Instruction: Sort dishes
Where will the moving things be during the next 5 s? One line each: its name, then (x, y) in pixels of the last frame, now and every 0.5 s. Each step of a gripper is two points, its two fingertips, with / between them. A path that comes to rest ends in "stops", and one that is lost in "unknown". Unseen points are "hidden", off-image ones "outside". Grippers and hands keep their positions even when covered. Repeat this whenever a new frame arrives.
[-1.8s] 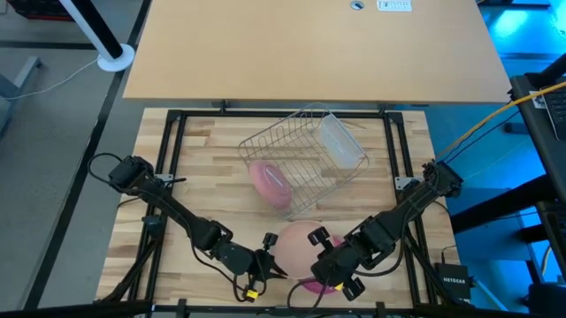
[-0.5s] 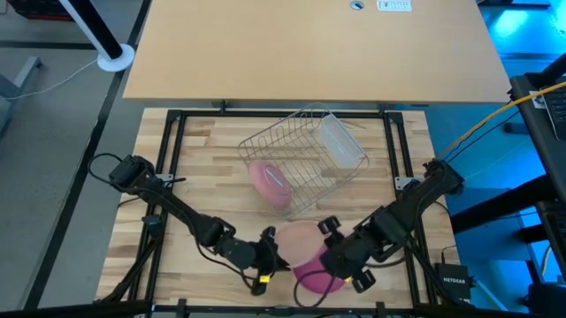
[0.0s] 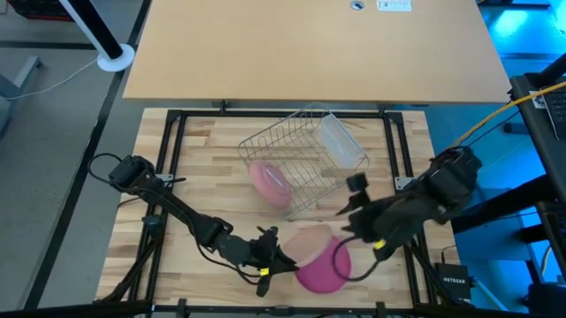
light pink plate: (307, 246) (319, 202) (312, 167) (288, 170) (289, 168) (290, 166) stops
robot's left gripper: (299, 267)/(299, 267) (311, 221)/(311, 221) (311, 173)/(311, 173) (291, 169)/(291, 169) (293, 162)/(293, 162) stops
robot's right gripper: (342, 229)/(337, 215) (365, 180)/(364, 165) (388, 131)/(392, 116) (400, 125)/(403, 111) (383, 147)/(386, 135) (367, 164)/(370, 154) (364, 169)/(366, 159) stops

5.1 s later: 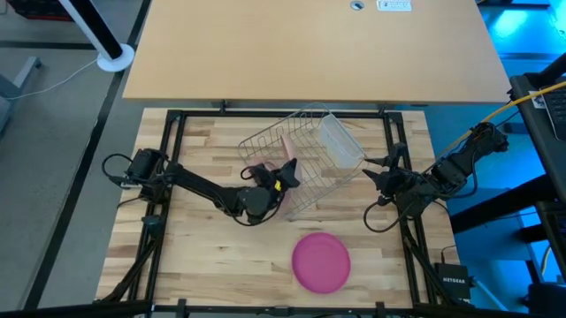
light pink plate: (291, 164) (292, 164) (291, 165) (292, 168) (293, 170) (293, 173) (294, 177) (294, 173) (293, 172) (293, 172) (288, 170)
robot's left gripper: (295, 159)/(295, 159) (296, 157)/(296, 157) (296, 161)/(296, 161) (296, 166)/(297, 166) (297, 168)/(299, 168) (297, 171)/(299, 171) (294, 169)/(296, 169) (292, 161)/(293, 161) (292, 161)/(293, 161) (292, 163)/(293, 163) (292, 170)/(294, 170)
robot's right gripper: (363, 170)/(365, 160) (363, 170)/(365, 160) (363, 170)/(365, 160) (363, 175)/(364, 165) (353, 192)/(353, 181) (326, 180)/(327, 170) (313, 188)/(314, 178) (313, 188)/(313, 178) (305, 201)/(305, 190) (297, 190)/(299, 180) (297, 185)/(299, 175)

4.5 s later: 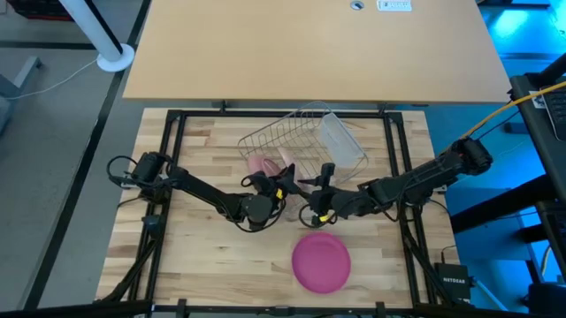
light pink plate: (293, 172) (288, 170) (283, 168) (288, 159) (315, 157) (352, 144) (351, 137) stops
robot's left gripper: (292, 163)/(293, 163) (292, 170)/(294, 170) (293, 178)/(294, 178) (294, 173)/(295, 173) (304, 172)/(304, 172) (322, 166)/(325, 172) (316, 158)/(320, 165) (278, 159)/(280, 168) (238, 170)/(241, 178) (237, 180)/(238, 187) (237, 182)/(238, 189)
robot's right gripper: (297, 190)/(299, 180) (297, 185)/(299, 175) (296, 189)/(298, 179) (301, 184)/(303, 174) (313, 175)/(315, 165) (342, 159)/(346, 149) (357, 160)/(360, 149) (360, 154)/(363, 143) (372, 160)/(375, 151) (360, 171)/(363, 163) (390, 132)/(397, 126)

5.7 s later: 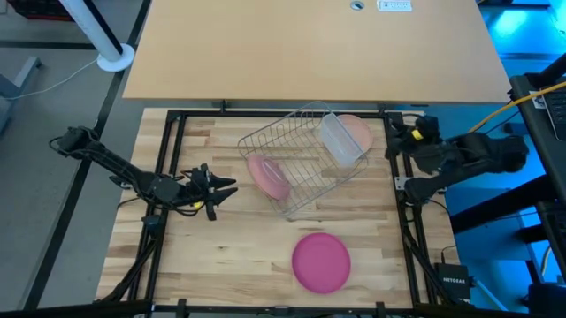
light pink plate: (350, 136) (350, 136) (350, 136) (350, 136) (350, 136) (350, 136) (349, 135) (349, 131) (354, 118) (364, 100) (362, 76)
robot's right gripper: (384, 126)/(391, 123) (369, 110)/(378, 107) (371, 111)/(378, 111) (367, 117)/(375, 116) (366, 125)/(374, 124) (365, 131)/(372, 130) (366, 134)/(370, 133) (369, 130)/(371, 130) (374, 111)/(374, 111) (390, 93)/(391, 92) (396, 65)/(396, 65)

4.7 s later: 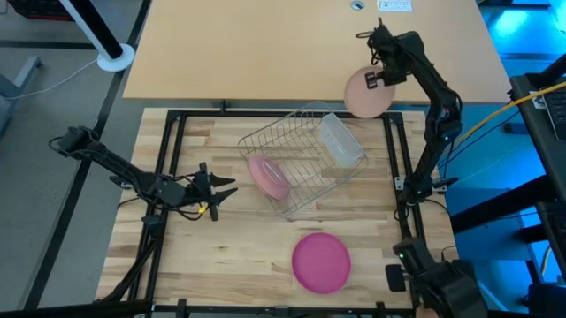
light pink plate: (369, 92) (357, 65) (311, 95) (295, 114) (279, 133) (270, 142) (269, 141) (269, 141) (268, 141) stops
robot's left gripper: (236, 181)/(238, 188) (236, 172)/(239, 179) (236, 160)/(238, 167) (244, 148)/(246, 153) (247, 147)/(247, 147) (247, 156)/(246, 158) (245, 122)/(247, 133) (252, 118)/(255, 128) (253, 120)/(253, 122) (252, 118)/(252, 118) (251, 116)/(251, 116)
robot's right gripper: (394, 84)/(395, 84) (386, 59)/(386, 59) (342, 83)/(342, 82) (311, 116)/(312, 115) (299, 131)/(299, 131) (300, 126)/(300, 126) (300, 125)/(301, 125) (300, 125)/(301, 125) (299, 128)/(300, 128) (294, 134)/(295, 133) (288, 140)/(294, 134)

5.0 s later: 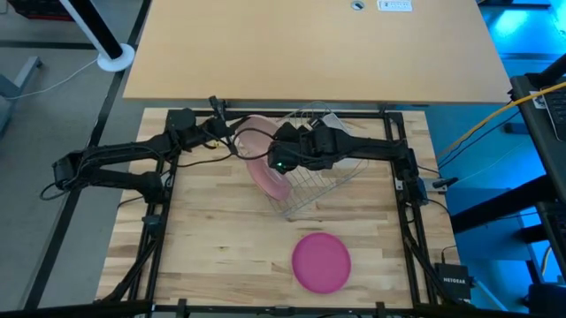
light pink plate: (264, 142) (269, 148) (275, 153) (280, 159) (281, 161) (281, 161) (282, 161) (283, 164) (285, 168) (284, 175) (288, 177)
robot's left gripper: (251, 116)/(251, 116) (258, 114)/(258, 114) (277, 128)/(277, 128) (285, 136)/(285, 136) (286, 138)/(286, 138) (287, 140)/(287, 140) (288, 138)/(288, 138) (289, 144)/(289, 144) (287, 145)/(287, 146) (279, 160)/(279, 161) (273, 155)/(273, 156)
robot's right gripper: (288, 140)/(294, 134) (292, 138)/(298, 131) (306, 136)/(312, 128) (307, 135)/(314, 127) (307, 135)/(313, 127) (307, 135)/(313, 127) (307, 135)/(313, 127) (307, 135)/(313, 127) (306, 139)/(312, 131) (306, 141)/(312, 133) (305, 146)/(310, 138)

